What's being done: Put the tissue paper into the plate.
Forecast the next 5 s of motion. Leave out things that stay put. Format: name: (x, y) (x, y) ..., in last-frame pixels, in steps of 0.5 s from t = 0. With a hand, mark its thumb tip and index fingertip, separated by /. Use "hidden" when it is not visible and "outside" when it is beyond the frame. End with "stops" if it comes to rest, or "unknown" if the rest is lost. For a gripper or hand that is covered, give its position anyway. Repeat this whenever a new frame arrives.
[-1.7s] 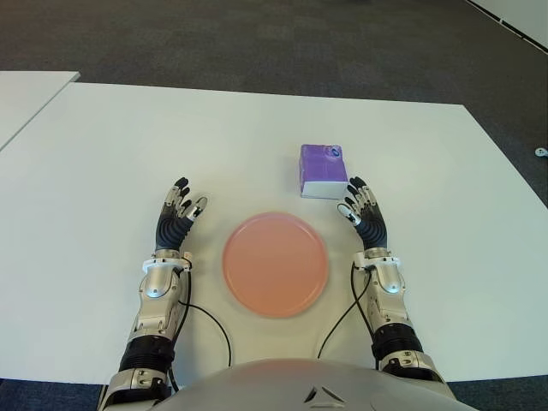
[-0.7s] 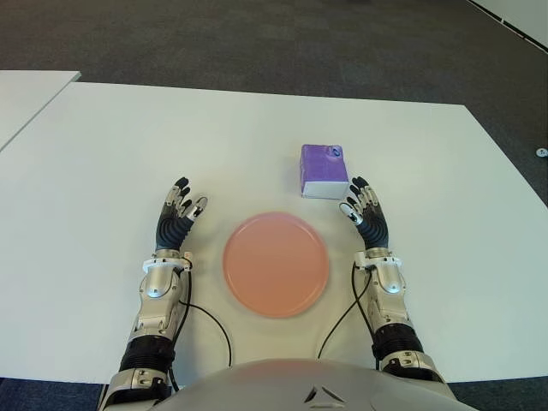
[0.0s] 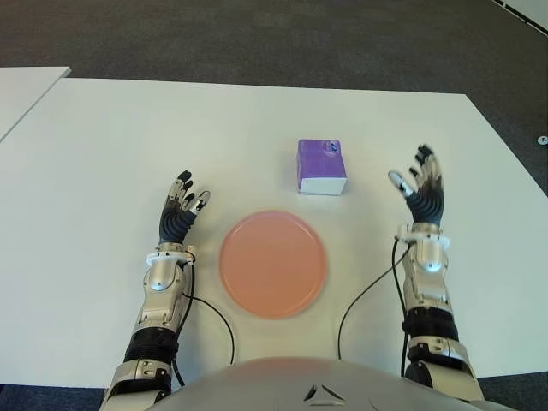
right robot hand: (390, 173)/(423, 146) (370, 122)/(408, 68) (339, 87)/(377, 12) (296, 140)/(302, 85) (296, 158)/(295, 113) (301, 160)/(302, 118) (306, 160)/(309, 120) (310, 164)/(313, 124) (312, 172)/(313, 133) (313, 183)/(309, 143) (313, 193)/(306, 153)

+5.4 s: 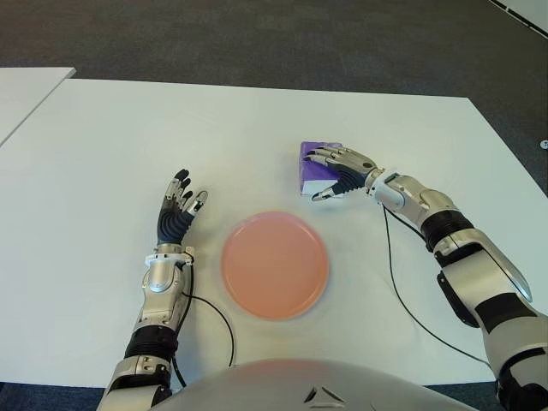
right robot hand: (313, 199)/(304, 158) (313, 199)/(306, 159) (316, 195)/(312, 154) (317, 191)/(314, 151) (317, 188)/(316, 149) (317, 185)/(317, 147) (316, 186)/(316, 148) (313, 187)/(314, 149) (308, 180)/(311, 142) stops

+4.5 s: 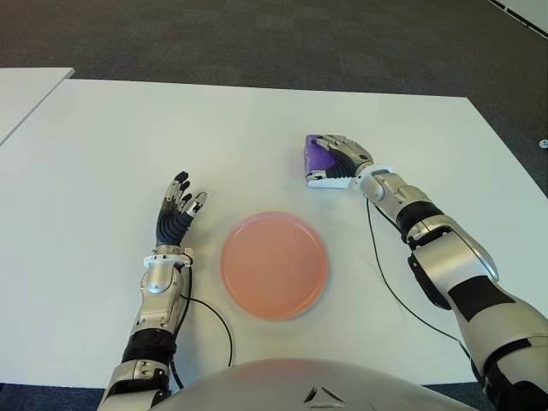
purple tissue pack: (327, 162) (328, 161) (329, 162) (330, 166) (332, 170) (336, 177) (343, 185) (347, 190) stops
right robot hand: (307, 178)/(312, 141) (307, 177)/(313, 141) (308, 177)/(314, 142) (311, 184)/(315, 148) (314, 191)/(316, 153) (322, 201)/(320, 161) (332, 212)/(328, 171) (338, 218)/(331, 176) (340, 205)/(334, 160) (342, 192)/(337, 144) (345, 178)/(341, 127)

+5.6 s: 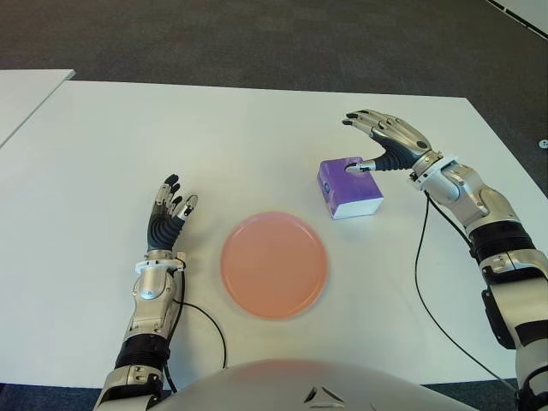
purple tissue pack: (349, 187) (349, 187) (349, 188) (351, 190) (358, 194) (363, 197) stops
right robot hand: (345, 169)/(342, 122) (335, 188)/(330, 150) (336, 200)/(329, 162) (340, 205)/(330, 166) (348, 209)/(336, 169) (354, 208)/(343, 169) (360, 200)/(350, 162) (365, 195)/(354, 157) (365, 202)/(354, 164) (365, 208)/(353, 169) (363, 213)/(351, 174)

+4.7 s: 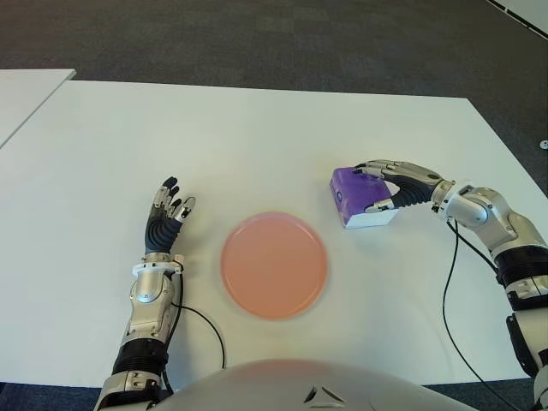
purple tissue pack: (364, 197) (362, 197) (360, 198) (360, 198) (359, 197) (350, 190) (344, 187) stops
right robot hand: (365, 210)/(353, 171) (362, 215)/(350, 176) (360, 219)/(348, 179) (360, 219)/(348, 179) (356, 218)/(347, 178) (338, 215)/(339, 174) (328, 214)/(334, 172) (327, 216)/(334, 173) stops

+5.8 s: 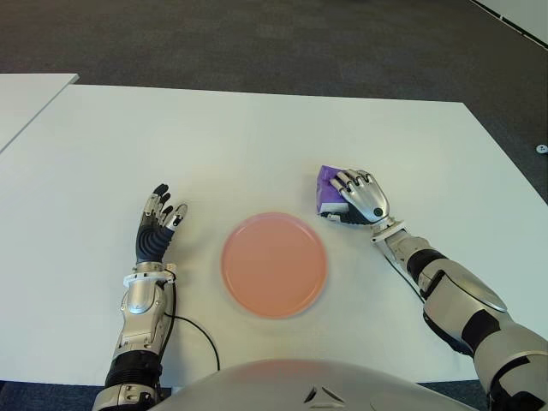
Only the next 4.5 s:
purple tissue pack: (341, 193) (341, 193) (341, 193) (340, 174) (338, 144) (337, 113) (295, 161) (283, 215) (283, 238) (284, 242)
right robot hand: (321, 214)/(330, 181) (321, 214)/(331, 180) (320, 214)/(332, 178) (318, 195)/(336, 156) (315, 165)/(341, 119) (312, 134)/(347, 82) (279, 191)/(297, 130) (273, 245)/(270, 185) (273, 265)/(264, 211) (273, 270)/(263, 219)

